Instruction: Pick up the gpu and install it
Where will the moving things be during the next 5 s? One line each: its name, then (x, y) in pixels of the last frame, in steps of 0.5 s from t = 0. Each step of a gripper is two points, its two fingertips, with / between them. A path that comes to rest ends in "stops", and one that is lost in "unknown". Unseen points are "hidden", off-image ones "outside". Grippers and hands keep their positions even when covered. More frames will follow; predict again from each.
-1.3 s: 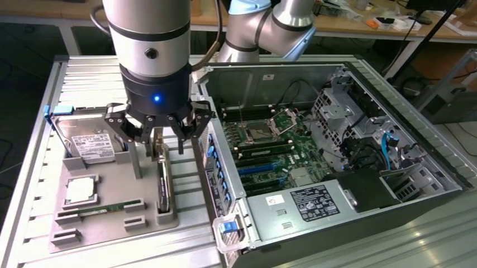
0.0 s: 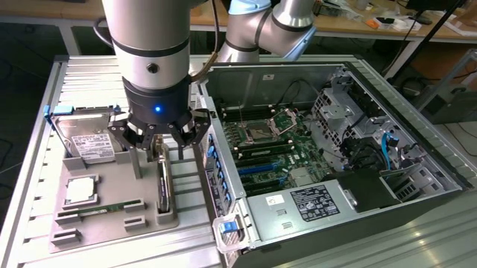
gripper: (179, 154)/(152, 156) (179, 156)/(152, 159) (179, 159)/(152, 161) (179, 160)/(153, 163) (179, 162)/(153, 164) (179, 163)/(153, 165) (179, 164)/(153, 166) (178, 164)/(153, 166) (178, 163)/(152, 165) (174, 163)/(148, 165) (172, 163)/(147, 166)

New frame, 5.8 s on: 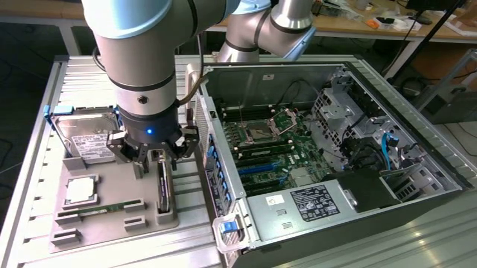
gripper: (173, 165)/(148, 168) (173, 167)/(148, 170) (173, 168)/(148, 171) (173, 170)/(149, 172) (173, 171)/(149, 174) (173, 172)/(149, 175) (173, 172)/(149, 175) (172, 173)/(151, 175) (168, 173)/(155, 175) stops

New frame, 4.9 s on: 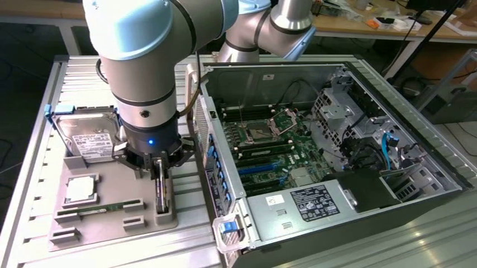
graphics card: (162, 182) (162, 182) (162, 182) (161, 179) (161, 177) (161, 175) (161, 173) (160, 172) (160, 170) stops
gripper: (166, 174)/(157, 175) (166, 174)/(157, 175) (166, 174)/(157, 175) (166, 174)/(157, 175) (166, 168)/(156, 169) (165, 164)/(156, 165) (165, 162)/(155, 163) (165, 160)/(155, 161) (165, 158)/(155, 159) stops

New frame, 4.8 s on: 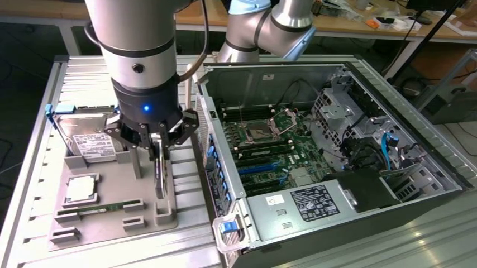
graphics card: (160, 167) (160, 165) (159, 163) (159, 162) (159, 159) (159, 157) (158, 155) (158, 153) (158, 150) (158, 148) (157, 146)
gripper: (165, 155)/(154, 156) (164, 153)/(154, 154) (164, 151)/(154, 152) (164, 149)/(153, 150) (164, 147)/(153, 148) (164, 145)/(153, 146) (164, 143)/(153, 144) (163, 140)/(152, 141) (163, 138)/(152, 138) (163, 135)/(151, 136) (163, 133)/(151, 133)

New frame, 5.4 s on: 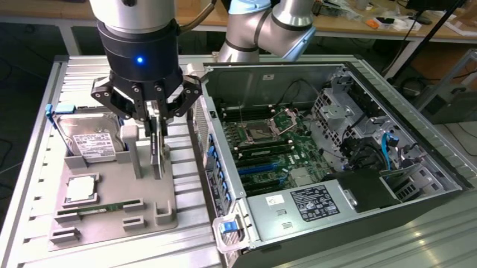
graphics card: (157, 144) (157, 141) (156, 138) (156, 134) (156, 132) (156, 129) (155, 127) (155, 124) (155, 122) (158, 122) (160, 122)
gripper: (163, 131)/(151, 131) (162, 128)/(150, 128) (162, 124)/(150, 125) (162, 120)/(149, 121) (161, 117)/(149, 118) (161, 113)/(148, 114) (161, 112)/(148, 113) (161, 109)/(148, 109) stops

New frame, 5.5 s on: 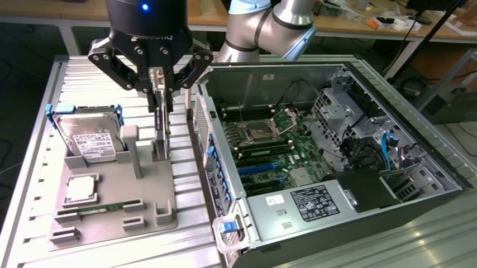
graphics card: (162, 121) (166, 121) (169, 120) (173, 120) (179, 119) (185, 119) (190, 118) (195, 118) (201, 117) (205, 116) (208, 116)
gripper: (167, 107)/(154, 107) (171, 106)/(158, 107) (175, 106)/(162, 107) (178, 106)/(166, 106) (183, 106)/(171, 106) (189, 105)/(177, 106) (195, 105)/(182, 105) (200, 104)/(188, 105) (204, 104)/(192, 105) (208, 104)/(196, 104) (212, 104)/(200, 104)

